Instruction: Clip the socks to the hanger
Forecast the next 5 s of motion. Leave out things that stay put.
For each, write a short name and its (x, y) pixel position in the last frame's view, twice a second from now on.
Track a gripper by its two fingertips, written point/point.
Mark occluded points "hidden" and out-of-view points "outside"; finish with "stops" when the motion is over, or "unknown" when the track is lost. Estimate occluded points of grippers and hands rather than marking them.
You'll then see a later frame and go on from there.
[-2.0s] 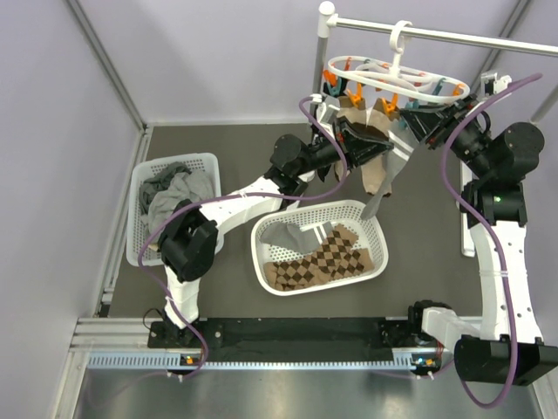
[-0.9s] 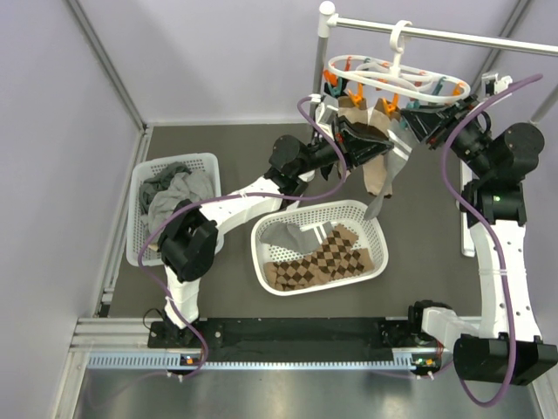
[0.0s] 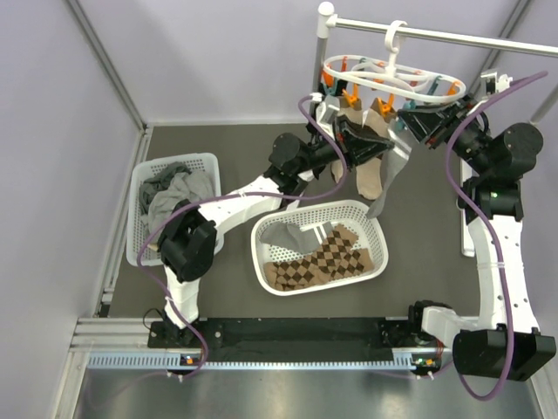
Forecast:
grey sock with white stripes: (392, 164) (345, 218) (314, 254) (304, 258) (295, 260) (292, 260) (293, 260) (308, 243) (322, 221) (364, 184) (378, 169)
robot's left gripper: (392, 143)/(392, 143) (348, 193)/(348, 193) (312, 255)/(312, 255) (285, 247)/(293, 255) (298, 247)/(304, 253) (299, 257)/(303, 261) (301, 259)/(301, 259) (310, 234)/(310, 234) (336, 202)/(336, 202) (373, 167)/(373, 167) (387, 150)/(387, 150)

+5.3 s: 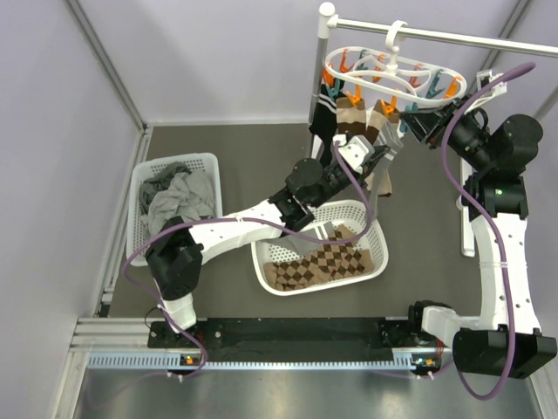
grey sock with white stripes: (382, 164) (384, 164) (386, 161) (388, 161) (389, 161) (389, 161) (394, 157) (402, 153) (405, 155) (400, 155) (395, 160)
white oval clip hanger: (395, 76) (395, 76) (395, 76) (394, 75) (394, 75) (399, 72) (401, 69) (400, 66) (400, 65) (400, 66) (399, 71)
robot's left gripper: (388, 147)/(388, 147) (392, 144)/(392, 144) (394, 142)/(394, 142) (396, 141)/(396, 141) (398, 139)/(398, 139) (398, 139)/(398, 139) (393, 140)/(395, 142) (363, 134)/(382, 152) (340, 155)/(361, 176) (340, 163)/(360, 184) (335, 172)/(355, 193)
robot's right gripper: (402, 113)/(407, 111) (402, 113)/(407, 111) (402, 113)/(407, 111) (402, 114)/(406, 112) (401, 115)/(406, 113) (398, 115)/(412, 110) (413, 117)/(439, 109) (431, 127)/(463, 120) (435, 116)/(463, 105) (430, 108)/(440, 102) (428, 116)/(431, 114)

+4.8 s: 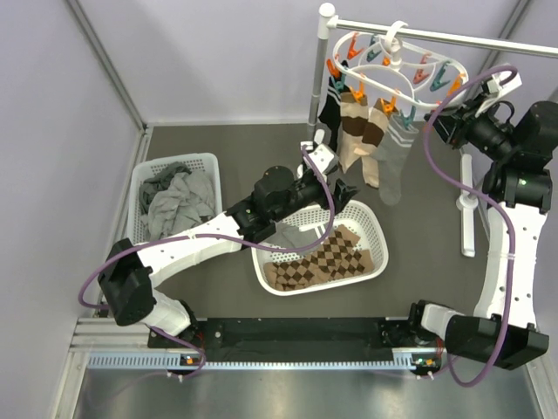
grey sock with white stripes: (296, 237) (296, 237) (296, 237) (296, 237) (296, 239) (296, 239) (329, 209) (357, 180) (384, 179) (390, 175) (389, 176)
robot's left gripper: (339, 167)/(359, 188) (317, 193)/(336, 210) (314, 219)/(324, 231) (322, 232)/(324, 235) (322, 231)/(322, 231) (317, 232)/(317, 232) (334, 194)/(334, 194) (360, 162)/(360, 162) (384, 160)/(384, 160) (392, 160)/(392, 160) (395, 153)/(395, 153)
robot's right gripper: (429, 114)/(432, 111) (429, 117)/(432, 115) (426, 122)/(430, 121) stops

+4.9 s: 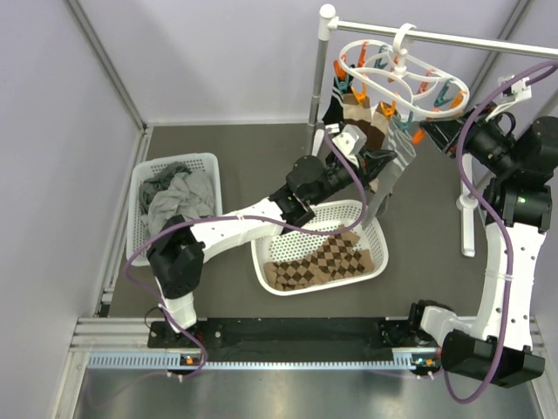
robot's left gripper: (395, 153)/(395, 153) (397, 152)/(397, 152) (398, 153)/(398, 153) (400, 148)/(400, 148) (401, 146)/(401, 146) (401, 145)/(401, 145) (401, 145)/(401, 145) (403, 145)/(403, 145) (407, 148)/(407, 148) stops

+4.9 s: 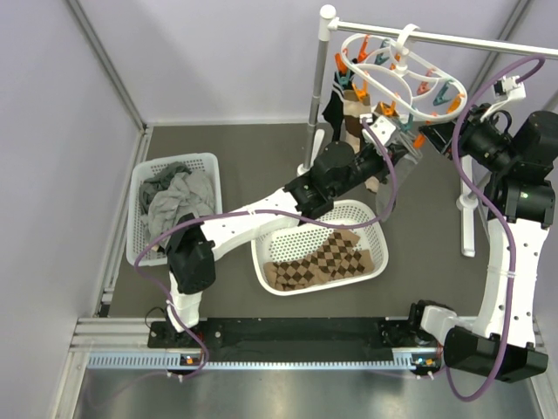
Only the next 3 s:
grey sock with white stripes: (392, 163) (393, 163) (395, 162) (399, 157) (401, 154) (408, 149) (407, 150)
grey sock with white stripes: (396, 177) (398, 175) (399, 174) (409, 168) (418, 164) (428, 158) (427, 157)
white oval clip hanger: (403, 77) (403, 77) (409, 74) (412, 69) (408, 66) stops
robot's left gripper: (406, 149)/(406, 149) (410, 142)/(410, 142) (411, 143)/(411, 143) (389, 140)/(413, 160) (278, 141)/(312, 152) (202, 186)/(238, 189) (186, 198)/(222, 199)
robot's right gripper: (421, 126)/(424, 126) (421, 127)/(424, 126) (413, 130)/(430, 125) (417, 135)/(448, 129) (440, 181)/(481, 187) (439, 219)/(478, 226) (432, 223)/(470, 230)

